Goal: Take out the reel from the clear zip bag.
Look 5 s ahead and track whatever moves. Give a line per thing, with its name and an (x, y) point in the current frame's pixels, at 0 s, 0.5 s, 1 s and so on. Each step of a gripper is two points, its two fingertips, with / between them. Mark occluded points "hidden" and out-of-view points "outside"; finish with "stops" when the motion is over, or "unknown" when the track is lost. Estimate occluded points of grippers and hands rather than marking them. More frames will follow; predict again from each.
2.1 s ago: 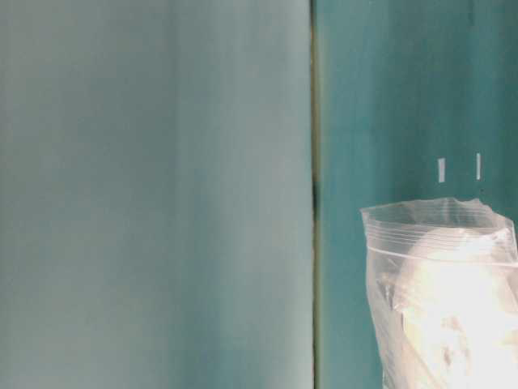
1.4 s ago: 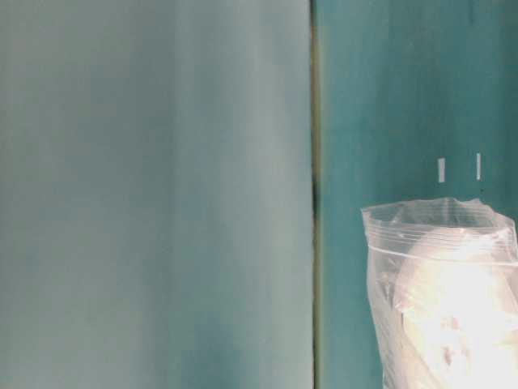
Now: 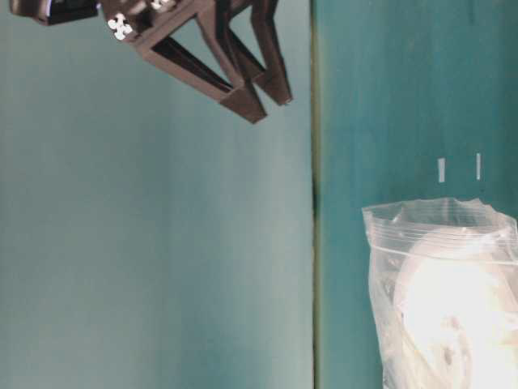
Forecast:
white plastic reel: (456, 339) (456, 339) (456, 331) (456, 324) (456, 320) (455, 324) (455, 325) (456, 338) (458, 337) (456, 295) (456, 215)
black gripper: (259, 120)/(287, 101) (272, 125)/(299, 104) (298, 124)/(321, 101) (323, 124)/(344, 98) (405, 191)/(418, 152) (423, 234)/(436, 195) (436, 240)/(448, 199) (428, 252)/(445, 227) (437, 236)/(444, 228) (445, 193)/(447, 180) (441, 112)/(443, 99)

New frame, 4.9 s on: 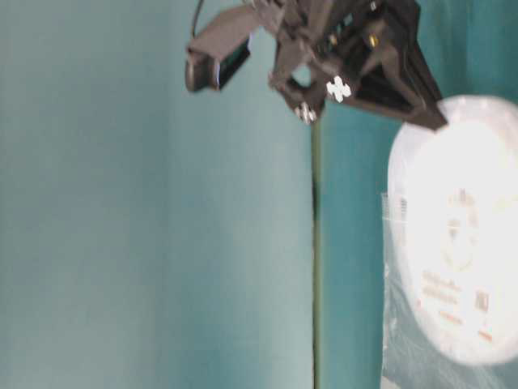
white plastic reel: (456, 229) (456, 161) (455, 130) (456, 105) (458, 71) (459, 50) (459, 44) stops
black gripper: (442, 126)/(444, 113) (438, 62)/(440, 49) (435, 32)/(438, 19) outside outside outside outside outside outside outside outside

